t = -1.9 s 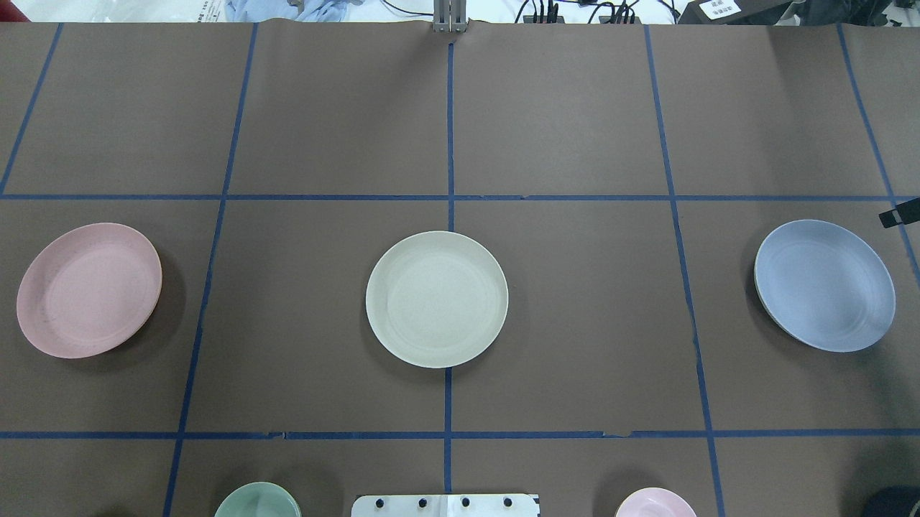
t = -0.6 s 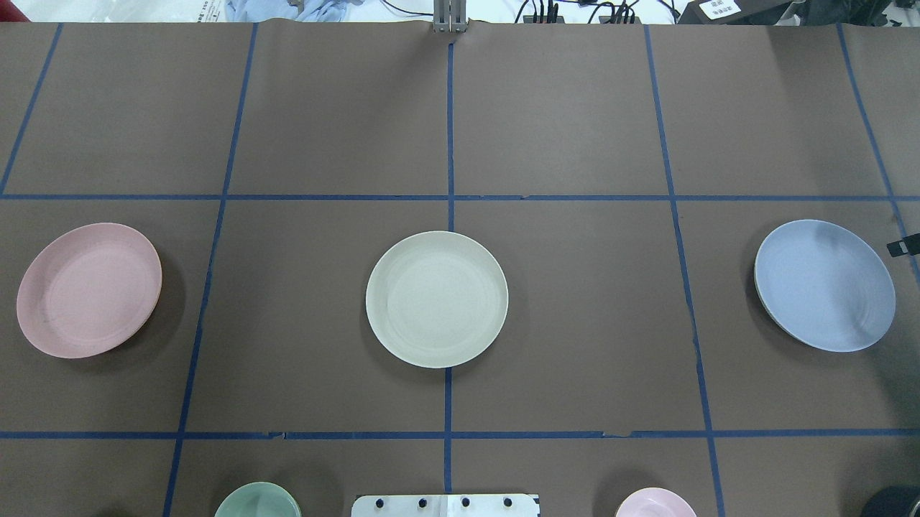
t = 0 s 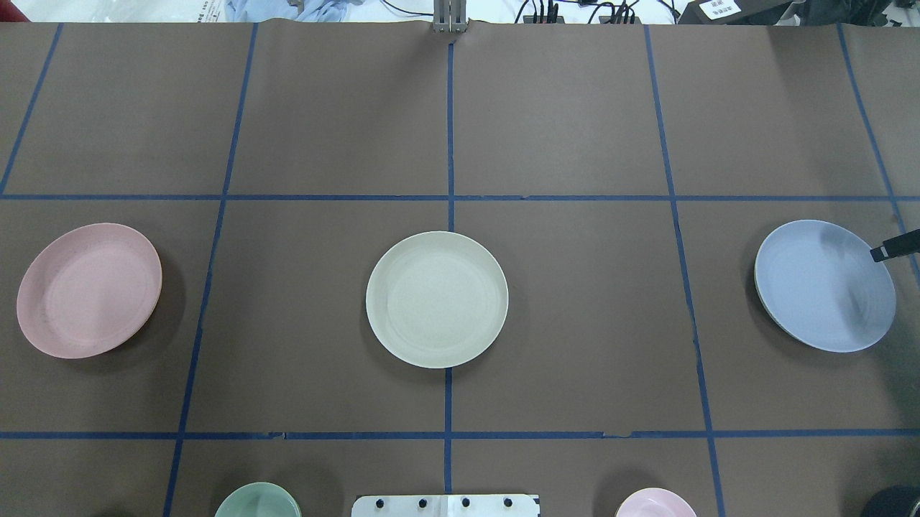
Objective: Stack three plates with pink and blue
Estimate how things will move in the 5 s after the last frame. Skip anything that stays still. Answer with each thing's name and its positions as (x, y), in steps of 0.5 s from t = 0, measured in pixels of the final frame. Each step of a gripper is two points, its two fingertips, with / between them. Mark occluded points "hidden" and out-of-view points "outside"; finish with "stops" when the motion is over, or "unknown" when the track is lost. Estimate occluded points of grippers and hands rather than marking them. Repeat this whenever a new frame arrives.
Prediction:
pink plate: (89, 290) (89, 290) (89, 290) (88, 295) (106, 313) (268, 274) (398, 286) (432, 298) stops
robot's left gripper: outside outside/(18, 252) (12, 276)/(50, 291) (22, 291)/(49, 302) (53, 293)/(57, 294) (191, 260)/(194, 260) (323, 283)/(326, 282) (344, 298)/(368, 294) (334, 285)/(383, 274) (328, 267)/(377, 254) (329, 268)/(378, 252)
robot's right gripper: (880, 251)/outside (872, 249)/(916, 241) (869, 246)/(912, 237) (867, 244)/(910, 235) (867, 242)/(910, 233) (868, 244)/(910, 234) (869, 247)/(911, 237) (869, 249)/(911, 239) (860, 261)/(901, 251) (852, 274)/(890, 265) (861, 275)/(873, 273)

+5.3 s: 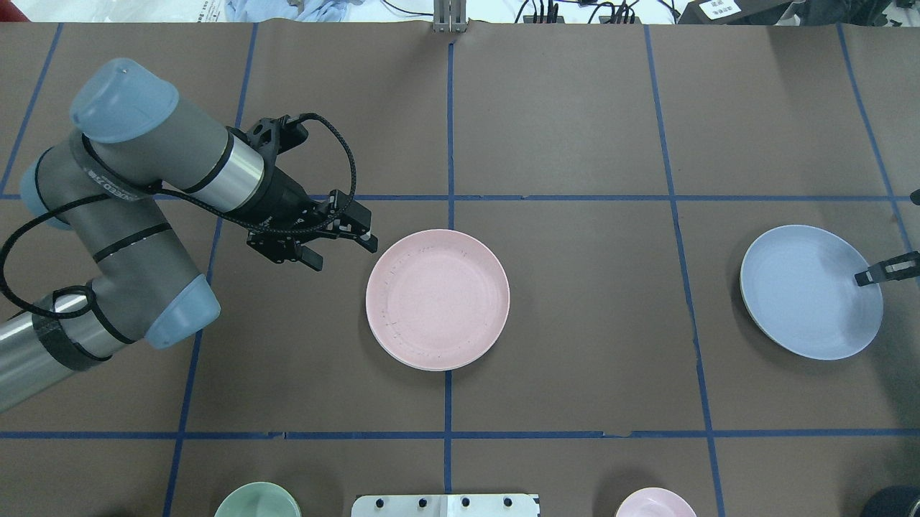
blue plate: (812, 292) (743, 256) (609, 243) (483, 263) (438, 285) (437, 300) stops
robot's left gripper: (322, 261)/(371, 244) (258, 220)/(305, 205) (183, 199)/(228, 191) (168, 196)/(212, 189) (167, 196)/(212, 189) (168, 195)/(212, 188) (135, 183)/(179, 182) (44, 179)/(89, 192) outside outside outside
robot's right gripper: (863, 276)/(867, 275) (831, 252)/(834, 253) (677, 242)/(680, 242) (524, 278)/(526, 279) (508, 296)/(511, 298) (492, 304)/(526, 317) (546, 246)/(594, 267) (707, 214)/(757, 225) (900, 209)/outside outside outside

